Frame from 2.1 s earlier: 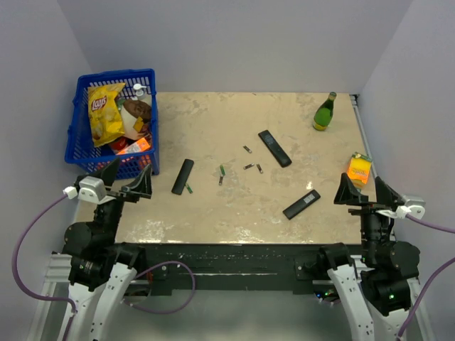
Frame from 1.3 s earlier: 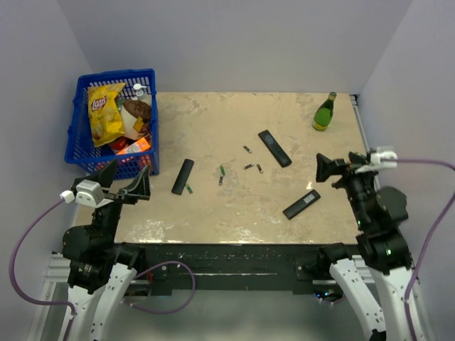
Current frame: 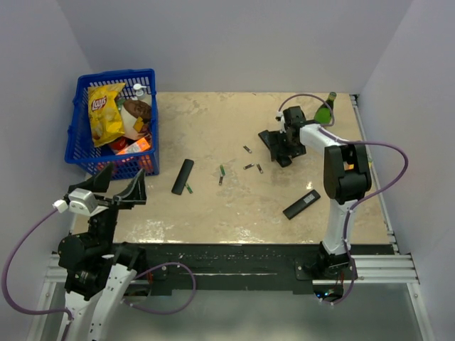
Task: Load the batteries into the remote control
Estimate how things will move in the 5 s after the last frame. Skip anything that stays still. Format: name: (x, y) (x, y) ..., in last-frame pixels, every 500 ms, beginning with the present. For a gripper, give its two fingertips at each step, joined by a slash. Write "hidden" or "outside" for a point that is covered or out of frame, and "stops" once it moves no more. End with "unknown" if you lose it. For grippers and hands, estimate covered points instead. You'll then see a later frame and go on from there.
black remote control: (274, 148) (274, 148) (273, 148) (261, 142) (240, 141) (224, 149) (219, 153) (218, 152) (209, 153) (196, 155) (193, 154)
robot's left gripper: (112, 161)/(142, 167) (122, 157)/(151, 163) (165, 150)/(187, 158) (186, 139)/(204, 144) (211, 131)/(222, 135) (212, 136)/(226, 137) (215, 143)/(223, 143) (218, 147)/(225, 147) (221, 144)/(223, 144) (197, 150)/(200, 151) (195, 148)/(198, 149)
robot's right gripper: (273, 159)/(292, 157) (273, 160)/(287, 157) (273, 163)/(282, 160) (259, 154)/(270, 150) (240, 160)/(250, 155) (224, 171)/(234, 165) (221, 172)/(232, 166) (220, 170)/(231, 164) (215, 170)/(232, 162) (216, 160)/(237, 160) (206, 163)/(223, 169)

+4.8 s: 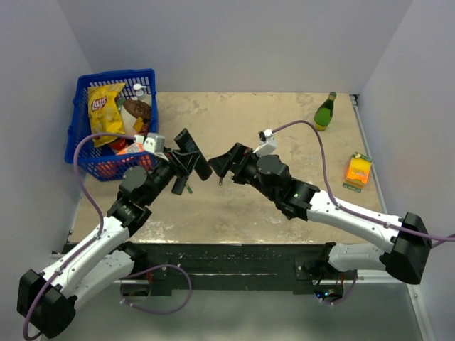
robot's right gripper: (209, 161)/(228, 165) (203, 163)/(218, 170) (204, 165)/(217, 173) (204, 163)/(216, 171) (202, 164)/(214, 172) (203, 163)/(213, 171) (202, 169)/(209, 175) (203, 174)/(210, 180) (208, 173)/(220, 182) (205, 160)/(217, 168) (203, 165)/(214, 171)

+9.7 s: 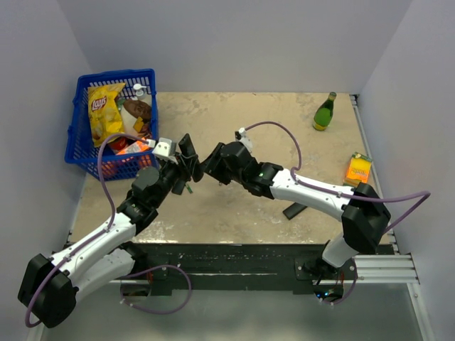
black remote control: (191, 158) (192, 158) (192, 158) (190, 158) (189, 158) (190, 158) (190, 163) (197, 159) (207, 156) (215, 161) (218, 165)
robot's left gripper: (193, 153)/(196, 154) (194, 153)/(197, 154) (194, 153)/(197, 154) (193, 154)/(196, 155) (191, 153)/(195, 154) (193, 153)/(196, 154) (194, 158)/(197, 159) (197, 158)/(200, 160) (211, 149)/(213, 151) (220, 158)/(222, 160) (223, 161)/(225, 163)
robot's right gripper: (199, 166)/(209, 172) (199, 165)/(209, 170) (199, 164)/(208, 170) (198, 166)/(207, 172) (196, 165)/(206, 171) (196, 166)/(206, 171) (196, 172)/(206, 177) (205, 174)/(216, 179) (219, 188)/(236, 165) (224, 203)/(229, 173) (218, 209)/(218, 182)

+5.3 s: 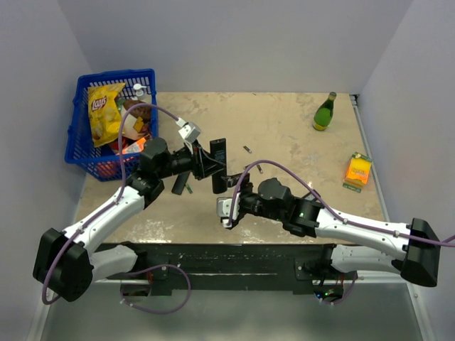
black remote control: (219, 166) (219, 166) (219, 165) (218, 163) (214, 165) (210, 167) (206, 165) (214, 168) (208, 161) (205, 158) (207, 171)
robot's left gripper: (224, 162)/(225, 164) (224, 162)/(226, 164) (225, 161)/(226, 163) (224, 160)/(226, 162) (222, 163)/(223, 165) (218, 166)/(220, 168) (209, 160)/(212, 161) (220, 166)/(223, 167) (210, 157)/(213, 158) (208, 154)/(211, 156) (213, 159)/(215, 160)
robot's right gripper: (220, 204)/(221, 178) (218, 204)/(219, 179) (219, 201)/(220, 176) (217, 200)/(218, 174) (216, 195)/(217, 179) (214, 189)/(214, 185) (215, 197)/(215, 195) (221, 197)/(221, 195) (227, 202)/(243, 181) (254, 217)/(265, 214) (261, 230)/(271, 228)

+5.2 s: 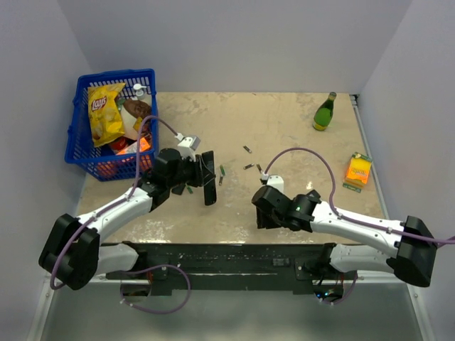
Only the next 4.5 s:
black remote control: (209, 178) (210, 196) (222, 202) stops
small black battery cover: (281, 262) (281, 262) (281, 262) (281, 262) (281, 262) (281, 262) (279, 263) (274, 265) (262, 225) (249, 196)
small black battery: (220, 180) (220, 180) (230, 181) (241, 175) (244, 171) (244, 171) (244, 171) (244, 171) (244, 171) hidden
robot's left gripper: (212, 174)/(214, 174) (211, 191)/(214, 191) (196, 196)/(213, 195) (239, 212)/(251, 220) (275, 249)/(279, 257) (276, 254)/(278, 262) (276, 255)/(278, 263) (276, 255)/(276, 255) (264, 218)/(264, 218) (243, 182)/(244, 182)
robot's right gripper: (258, 221)/(268, 220) (256, 202)/(266, 201) (260, 195)/(271, 194) (277, 179)/(289, 179) (300, 170)/(312, 172) (306, 170)/(318, 172) stops

